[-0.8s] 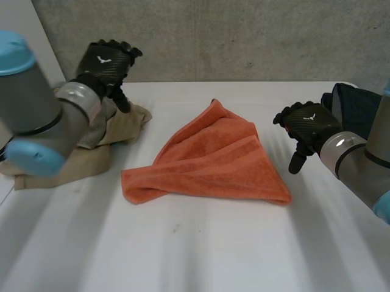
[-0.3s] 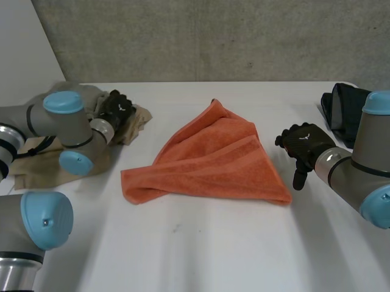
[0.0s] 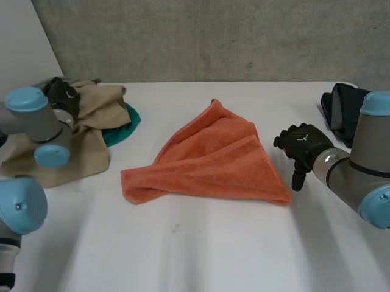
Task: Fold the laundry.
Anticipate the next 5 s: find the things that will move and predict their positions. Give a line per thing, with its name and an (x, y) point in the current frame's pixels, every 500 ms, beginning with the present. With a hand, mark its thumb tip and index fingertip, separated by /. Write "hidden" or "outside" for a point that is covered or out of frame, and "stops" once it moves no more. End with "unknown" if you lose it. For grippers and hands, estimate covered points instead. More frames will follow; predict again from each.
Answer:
orange towel: (210, 161) (210, 161) (210, 161) (210, 161) (210, 161) (222, 149) (203, 140) (178, 162) (172, 171) (203, 108) (227, 61)
tan garment: (69, 136) (76, 139) (73, 142) (58, 131) (57, 133) stops
gray cloth: (49, 108) (52, 109) (56, 109) (35, 108) (34, 109) (34, 109) hidden (34, 109) stops
teal cloth: (113, 124) (113, 124) (113, 124) (105, 126) (105, 126) hidden hidden hidden hidden hidden (105, 126)
left robot hand: (74, 114)/(79, 96) (72, 112)/(87, 68) (99, 142)/(107, 123) (69, 114)/(75, 98) (144, 174)/(166, 143) (187, 163)/(210, 124) (156, 123)/(170, 81) (117, 151)/(138, 101) (167, 155)/(198, 115) (173, 74)/(189, 53) (167, 15)/(171, 5)
right robot hand: (296, 189)/(275, 144) (296, 185)/(275, 140) (296, 189)/(275, 144) (293, 187)/(271, 141) (276, 206)/(257, 159) (292, 169)/(280, 131) (254, 111)/(244, 77) (252, 135)/(239, 89) (249, 170)/(241, 141) (265, 93)/(261, 71) (280, 31)/(277, 10)

